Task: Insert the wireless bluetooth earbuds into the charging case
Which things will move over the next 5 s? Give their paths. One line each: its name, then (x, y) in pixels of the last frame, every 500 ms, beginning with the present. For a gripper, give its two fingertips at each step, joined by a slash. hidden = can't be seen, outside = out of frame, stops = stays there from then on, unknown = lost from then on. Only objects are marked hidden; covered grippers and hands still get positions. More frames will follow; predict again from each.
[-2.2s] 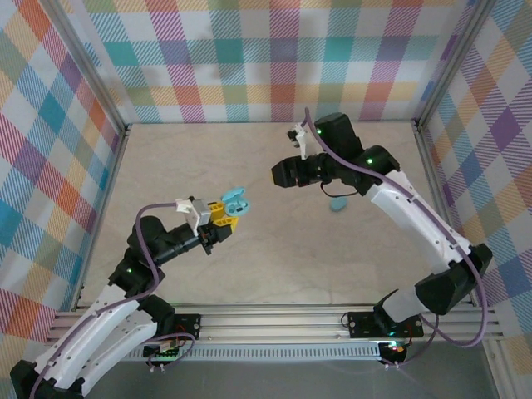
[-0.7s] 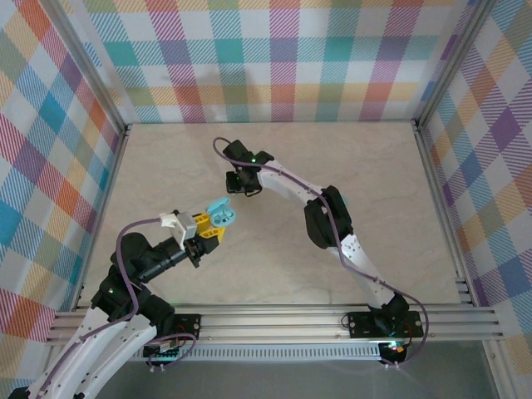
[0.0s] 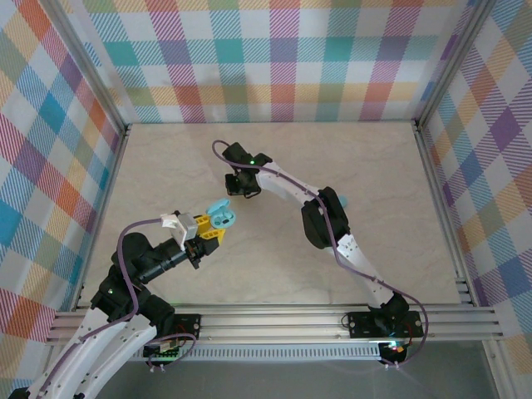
light blue charging case: (221, 214) (219, 216) (224, 209) (229, 202) (238, 195) (247, 189) stops
robot's left gripper: (218, 220)/(223, 227) (215, 222)/(221, 228) (215, 219)/(221, 225) (227, 208)/(233, 214) (238, 200)/(243, 206) (246, 193)/(251, 199) stops
robot's right gripper: (232, 191)/(237, 191) (240, 197)/(244, 197) (265, 197)/(269, 197) (280, 183)/(283, 183) (286, 185)/(289, 184) (270, 188)/(272, 186) (251, 185)/(254, 184) (245, 192)/(248, 190) (248, 191)/(251, 188) (243, 196)/(250, 191) (241, 198)/(253, 190)

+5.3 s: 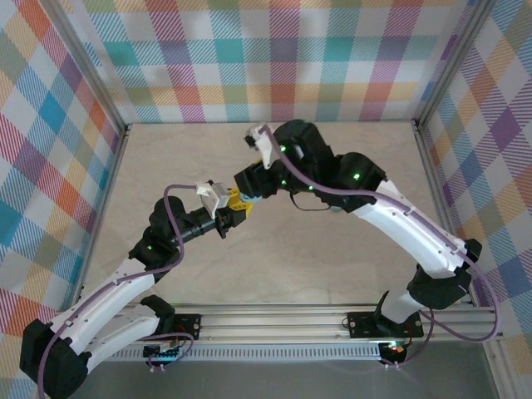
light blue charging case: (250, 190) (252, 191) (252, 188) (253, 183) (255, 179) (263, 182) (270, 193) (272, 199) stops
robot's left gripper: (246, 196)/(250, 202) (248, 198)/(252, 205) (245, 191)/(250, 197) (250, 181)/(255, 187) (255, 179)/(260, 185) (238, 171)/(261, 192) (201, 191)/(231, 202) (185, 209)/(215, 214) (162, 209)/(192, 207) (161, 206)/(189, 203) (172, 198)/(199, 196)
robot's right gripper: (239, 176)/(252, 167) (244, 163)/(250, 160) (262, 184)/(267, 182) (264, 180)/(275, 182) (252, 172)/(258, 177) (259, 168)/(262, 171) (264, 195)/(268, 198) (256, 192)/(276, 199) (297, 174)/(324, 171) (349, 202)/(378, 201) (353, 194)/(381, 195)

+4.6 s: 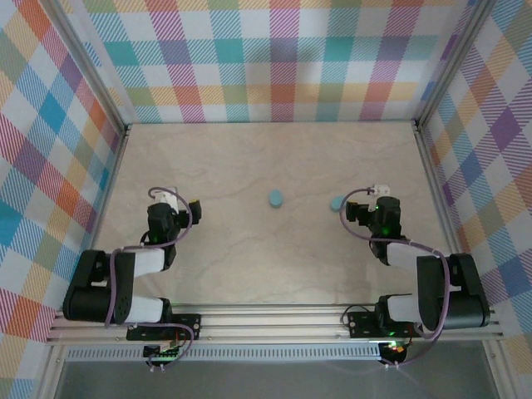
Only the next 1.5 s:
robot's right gripper: (353, 202)/(381, 201) (355, 189)/(383, 190) stops

